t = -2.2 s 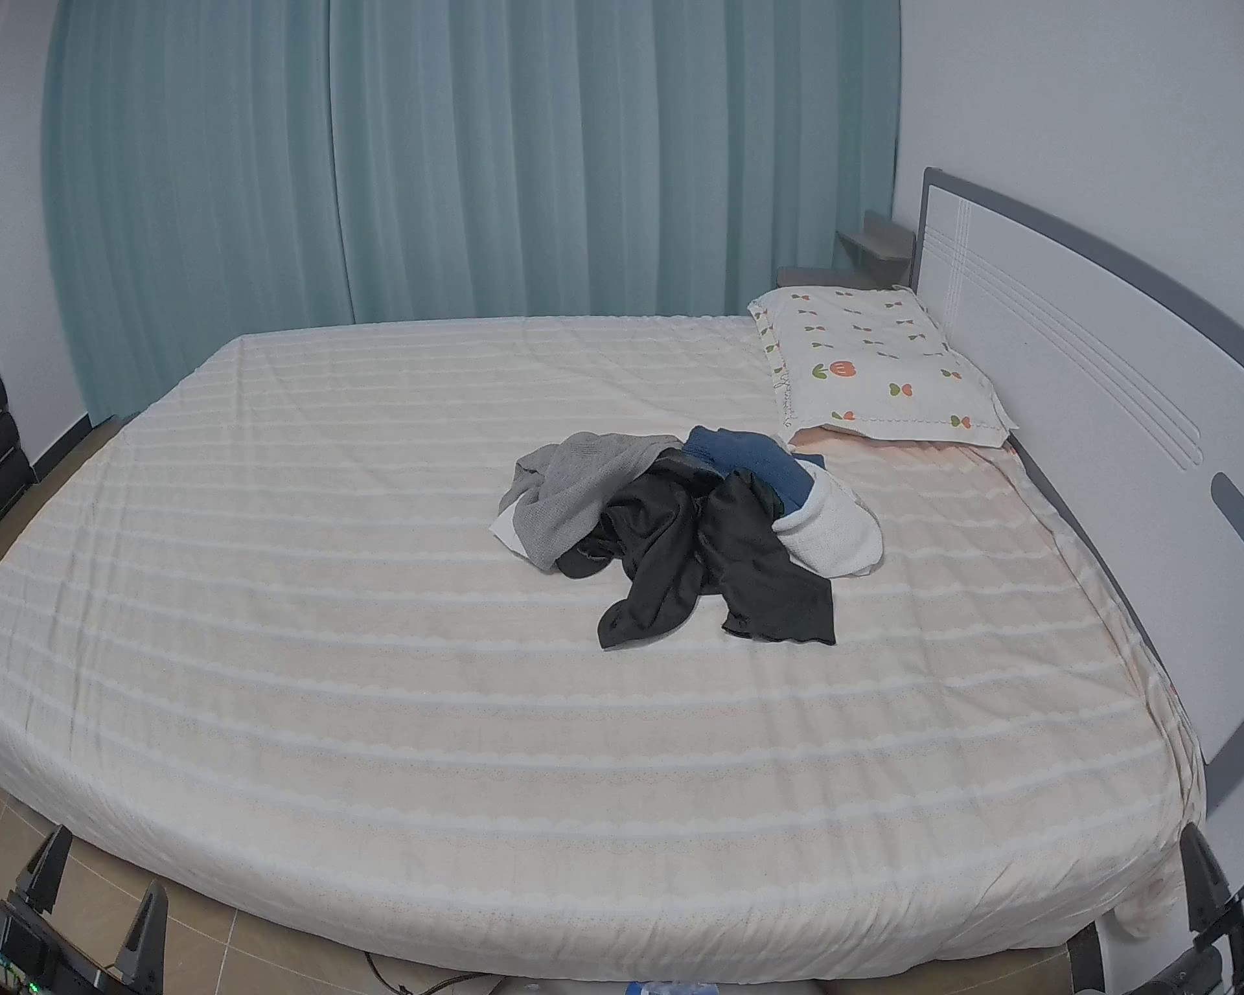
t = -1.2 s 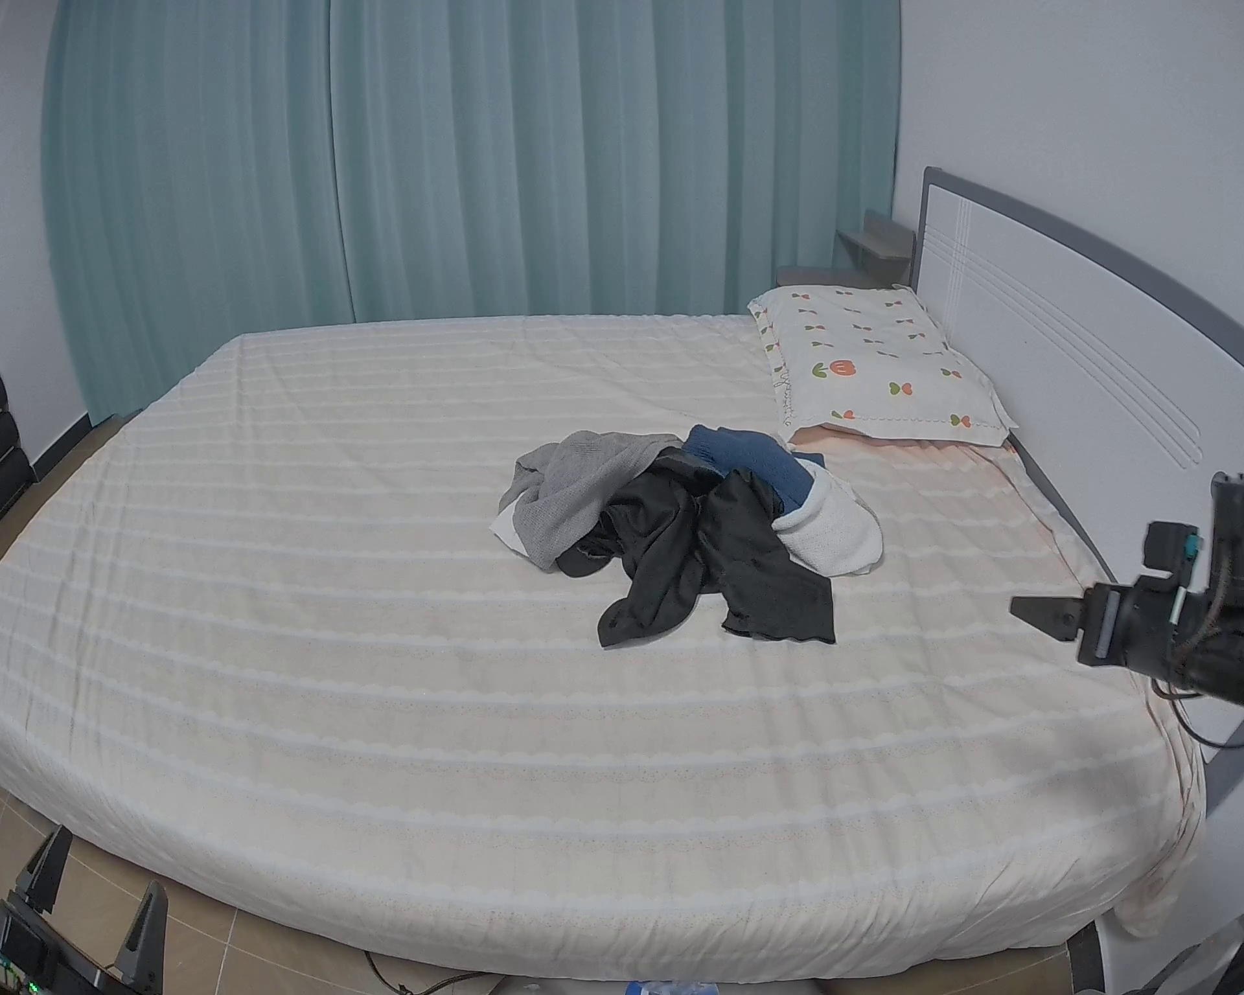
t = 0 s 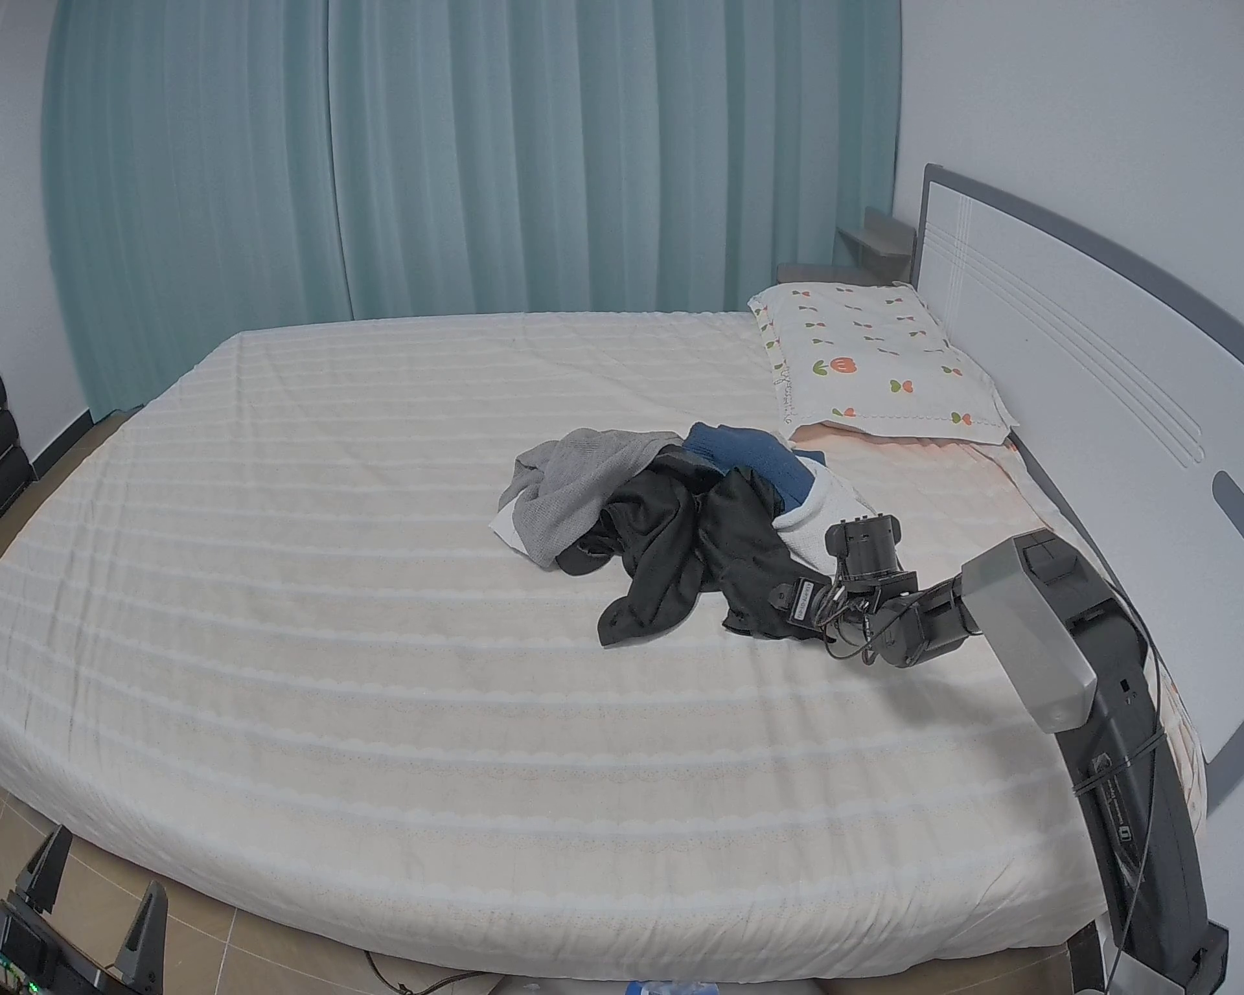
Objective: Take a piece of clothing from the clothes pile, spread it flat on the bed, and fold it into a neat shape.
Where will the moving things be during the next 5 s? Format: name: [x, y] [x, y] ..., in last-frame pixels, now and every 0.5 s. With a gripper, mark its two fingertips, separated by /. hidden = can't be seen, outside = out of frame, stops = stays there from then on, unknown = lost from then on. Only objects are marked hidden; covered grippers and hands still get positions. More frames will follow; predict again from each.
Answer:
black T-shirt: [711, 554] [712, 553] [719, 562] [737, 575] [768, 582] [799, 589] [799, 586] [799, 584] [805, 577] [817, 564] [829, 549]
robot's left gripper: [69, 831]/[158, 885] [69, 831]/[158, 885] [69, 831]/[158, 885] [67, 829]/[159, 885] [40, 733]/[122, 803] [226, 722]/[316, 783] [406, 722]/[504, 760] [510, 713]/[604, 745] [581, 680]/[673, 706] [602, 632]/[692, 645] [631, 643]/[636, 644]
robot's right gripper: [776, 589]/[843, 609] [806, 604]/[811, 605] [830, 617]/[834, 618] [887, 541]/[890, 544] [919, 470]/[922, 475] [927, 431]/[929, 435] [916, 433]/[919, 438] [915, 430]/[918, 434] [917, 389]/[920, 395] [926, 365]/[929, 371] [959, 322]/[961, 327]

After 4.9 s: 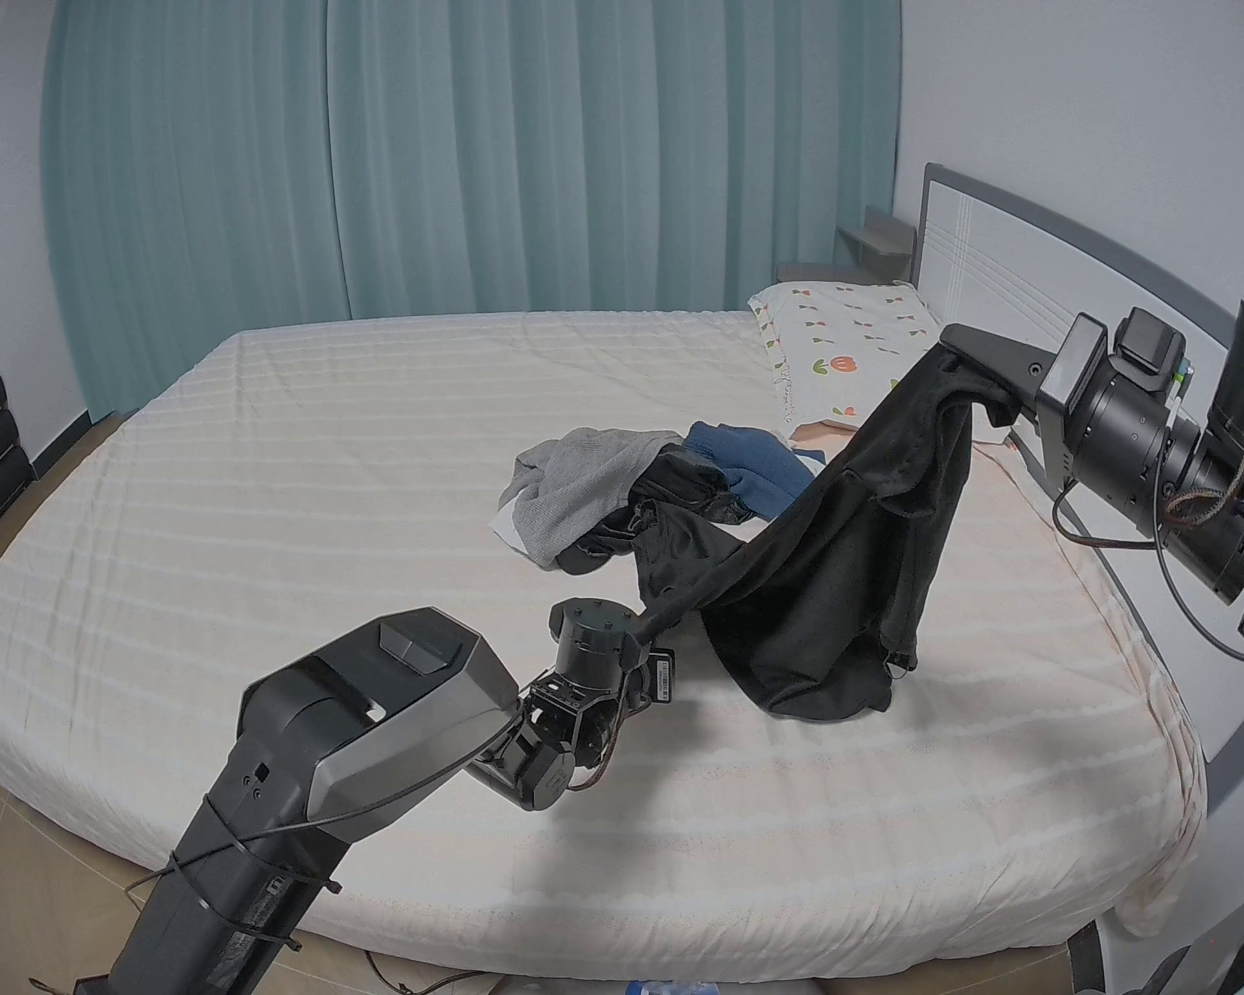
black T-shirt: [830, 548] [792, 576] [748, 607] [716, 631] [684, 655] [674, 660] [678, 653] [700, 661] [713, 665] stops
robot's left gripper: [631, 639]/[644, 640] [597, 624]/[603, 624] [540, 480]/[547, 476] [513, 530]/[518, 526] [512, 636]/[517, 632] [505, 640]/[510, 636] [490, 627]/[495, 623] [472, 604]/[476, 599] [457, 597]/[461, 592] stops
robot's right gripper: [958, 320]/[960, 326] [928, 378]/[931, 383] [890, 262]/[893, 268] [861, 417]/[864, 422] [828, 573]/[832, 576] [823, 580]/[827, 584] [838, 569]/[842, 572] [853, 537]/[857, 541] [851, 513]/[855, 517] [845, 511]/[848, 515] [844, 506]/[847, 510]

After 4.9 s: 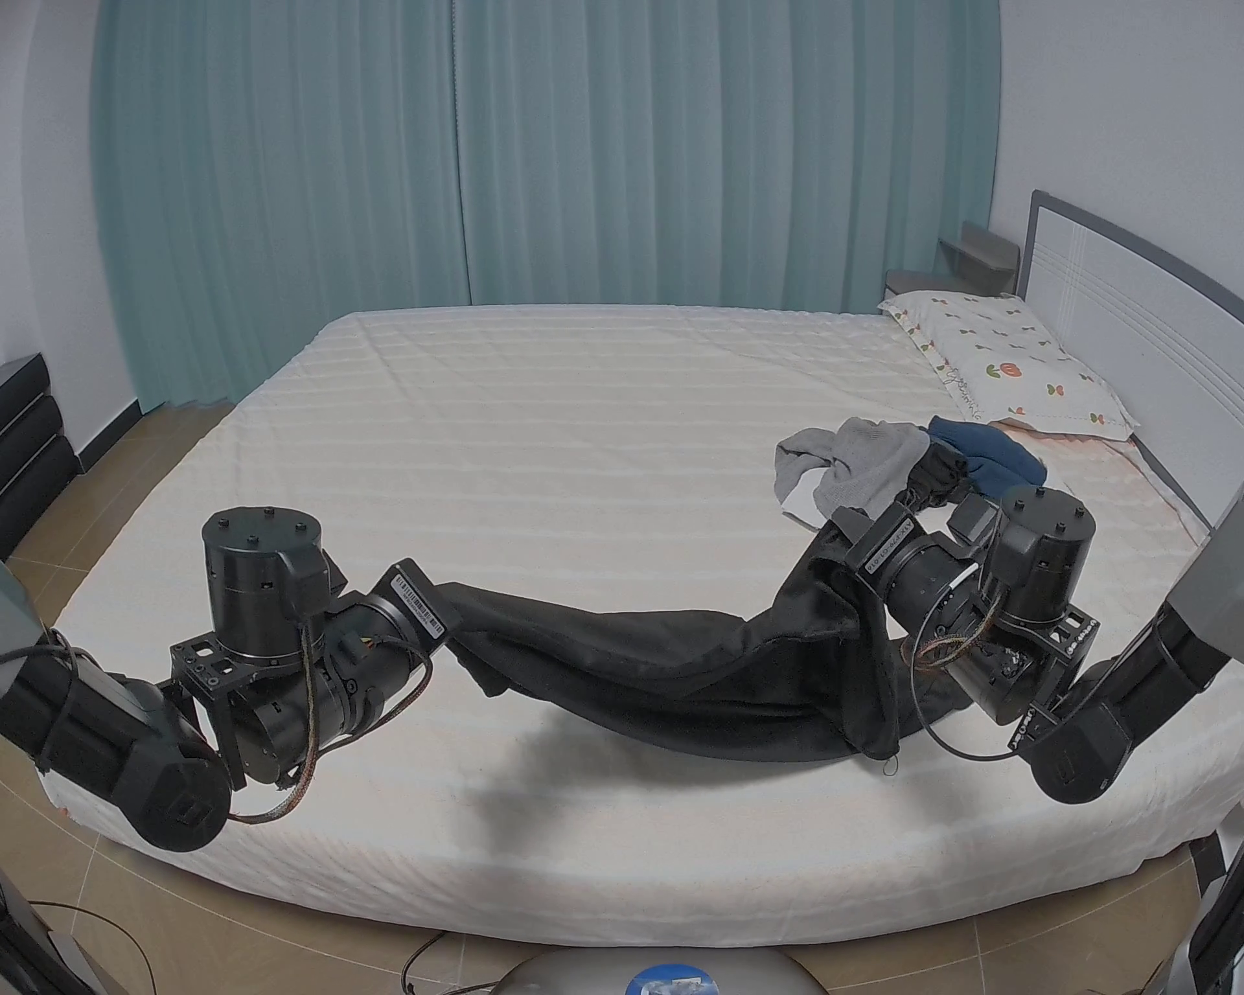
black T-shirt: [719, 667] [721, 670] [715, 696] [709, 680] [729, 593] [711, 511] [717, 592] [687, 695] [674, 745] stops
robot's left gripper: [454, 600]/[458, 595] [444, 601]/[449, 596] [457, 622]/[462, 617] [441, 641]/[446, 636] [391, 537]/[396, 530] [391, 373]/[397, 365] [476, 421]/[481, 415] [517, 515]/[521, 511] [495, 611]/[548, 559] [439, 661]/[498, 608] [425, 665]/[485, 608]
robot's right gripper: [844, 505]/[848, 509] [844, 508]/[847, 512] [856, 547]/[860, 551] [914, 534]/[918, 538] [1045, 278]/[1048, 285] [1055, 150]/[1059, 158] [947, 243]/[950, 248] [874, 404]/[878, 408] [822, 507]/[867, 545] [857, 552]/[909, 598] [881, 579]/[928, 630]

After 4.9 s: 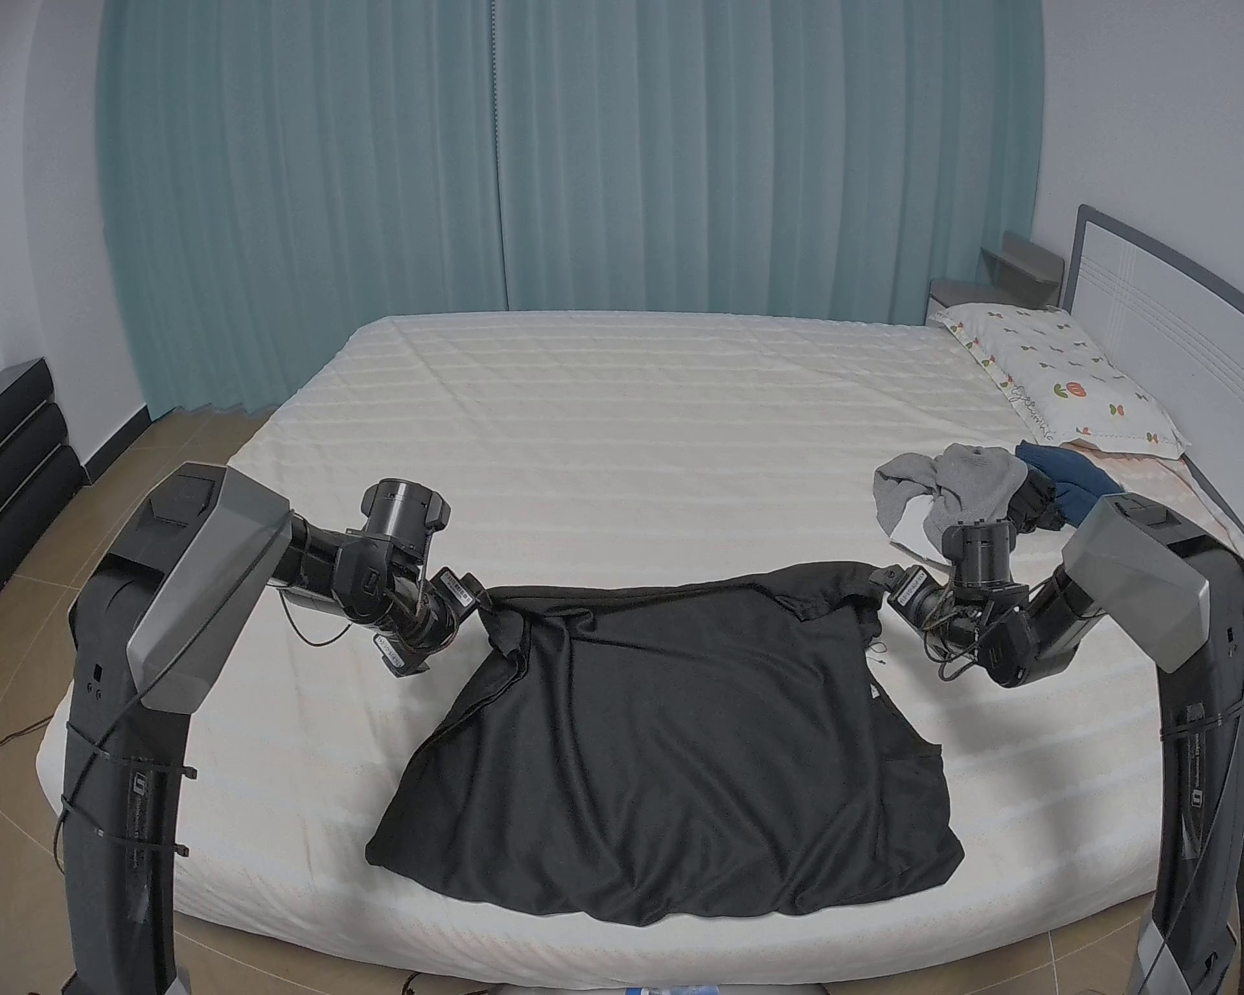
black T-shirt: [673, 750] [673, 750] [673, 749] [673, 733] [673, 710] [674, 694] [674, 694] [673, 694] [673, 691] [669, 678] [661, 663]
robot's left gripper: [426, 665]/[485, 608] [416, 701]/[484, 649] [404, 754]/[472, 694] [398, 802]/[463, 740] [388, 815]/[454, 759] [389, 810]/[455, 756] [400, 795]/[447, 760] [395, 765]/[399, 762] [392, 763]/[395, 760] [386, 748]/[390, 745] [384, 744]/[387, 741]
robot's right gripper: [879, 573]/[927, 623] [894, 621]/[940, 672] [925, 656]/[971, 706] [931, 697]/[985, 733] [926, 716]/[981, 749] [914, 731]/[971, 762] [909, 735]/[966, 766] [895, 716]/[950, 749] [911, 703]/[913, 705] [896, 624]/[898, 627] [862, 580]/[864, 582]

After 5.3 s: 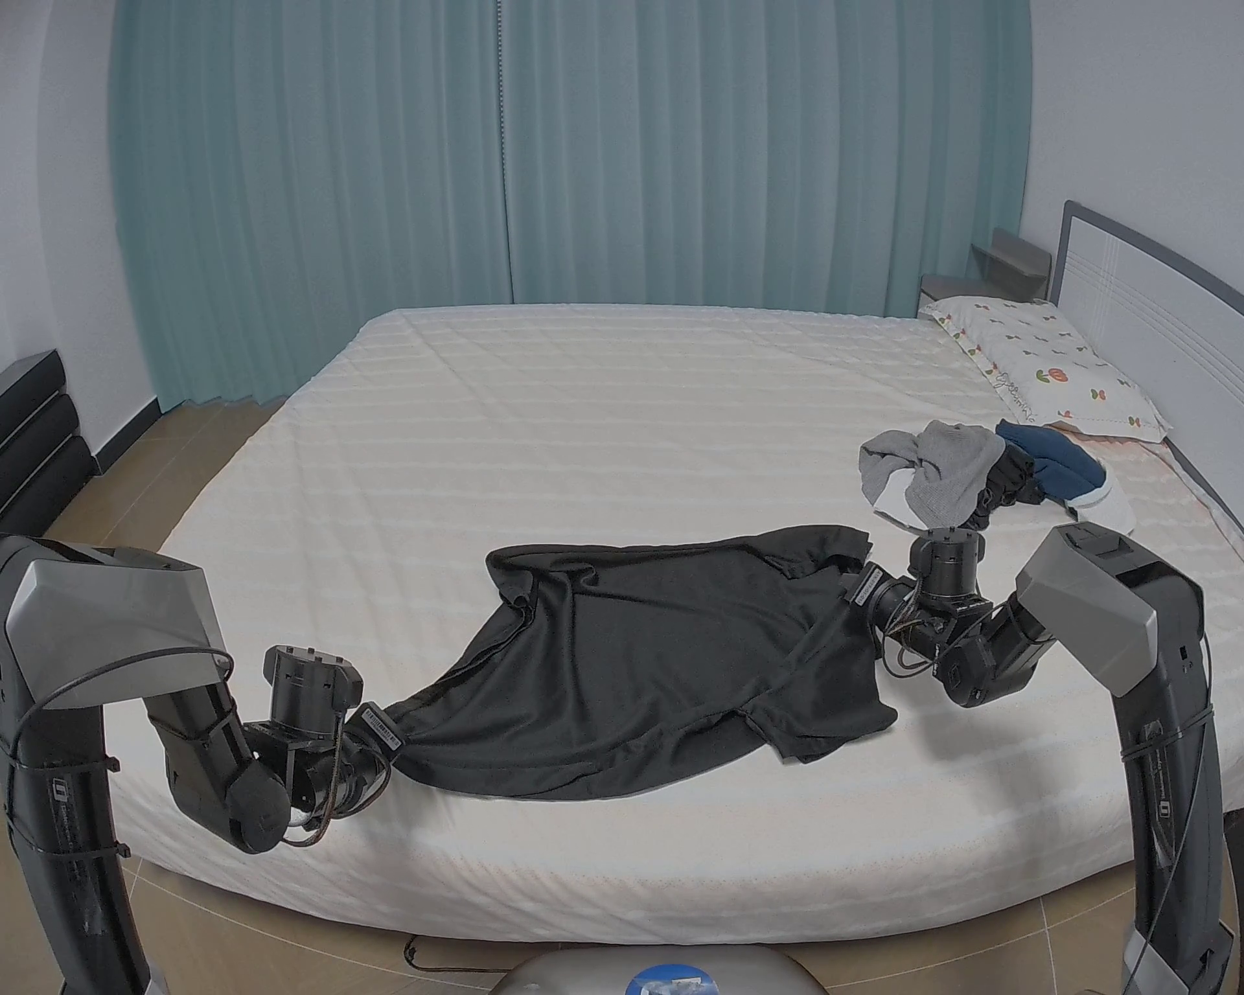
black T-shirt: [657, 661] [657, 661] [657, 661] [655, 657] [653, 655] [653, 655] [653, 655] [660, 663] [676, 682] [690, 719] [690, 731]
robot's left gripper: [386, 748]/[389, 745] [387, 753]/[390, 749] [387, 754]/[390, 751] [387, 755]/[390, 752] [388, 757]/[391, 753] [388, 759]/[391, 755] [389, 758]/[392, 755] [389, 763]/[392, 760] [391, 783]/[395, 781] [394, 864]/[399, 862] [396, 890]/[412, 887]
robot's right gripper: [845, 570]/[866, 586] [861, 571]/[906, 612] [853, 627]/[882, 651] [855, 596]/[857, 598] [835, 579]/[879, 615] [878, 628]/[920, 668] [849, 659]/[892, 694] [895, 700]/[898, 702] [950, 774]/[953, 776] [998, 850]/[1001, 851] [997, 878]/[1002, 879]

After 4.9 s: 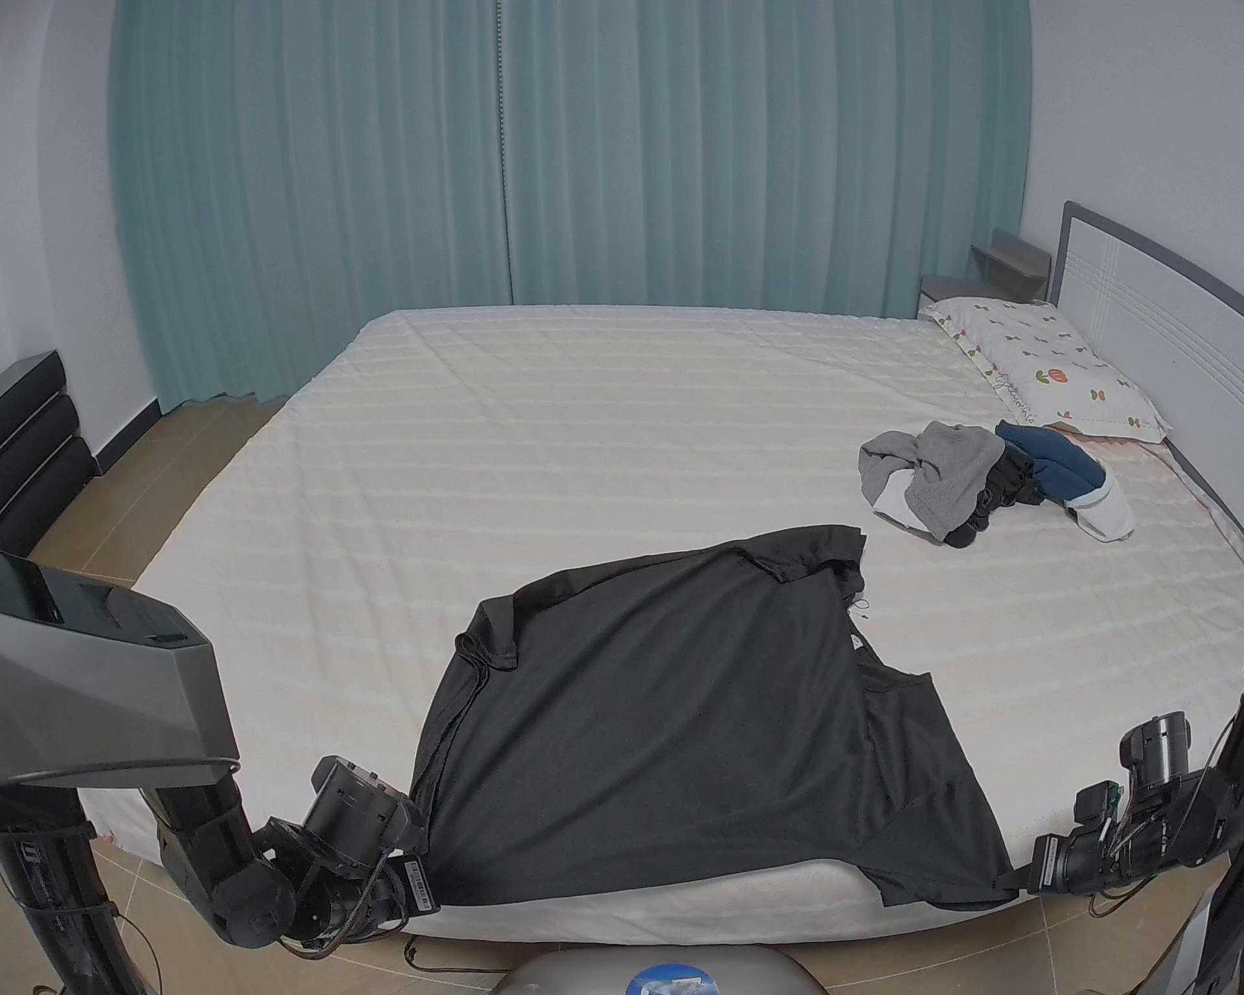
black T-shirt: [690, 731] [690, 731] [690, 731] [675, 736] [669, 759] [667, 779] [667, 783] [667, 783] [659, 778] [647, 771] [647, 773]
robot's left gripper: [400, 887]/[406, 886] [365, 876]/[458, 859] [376, 849]/[465, 816] [386, 838]/[471, 798] [379, 818]/[460, 772] [399, 732]/[476, 679] [454, 668]/[524, 615] [507, 687]/[574, 634] [431, 651]/[494, 604] [378, 563]/[437, 519] [379, 598]/[436, 556]
robot's right gripper: [1000, 876]/[1003, 877] [971, 843]/[1026, 859] [926, 744]/[970, 792] [911, 745]/[955, 795] [905, 752]/[949, 802] [904, 751]/[946, 804] [899, 749]/[938, 802] [894, 761]/[934, 813] [894, 765]/[934, 817] stops

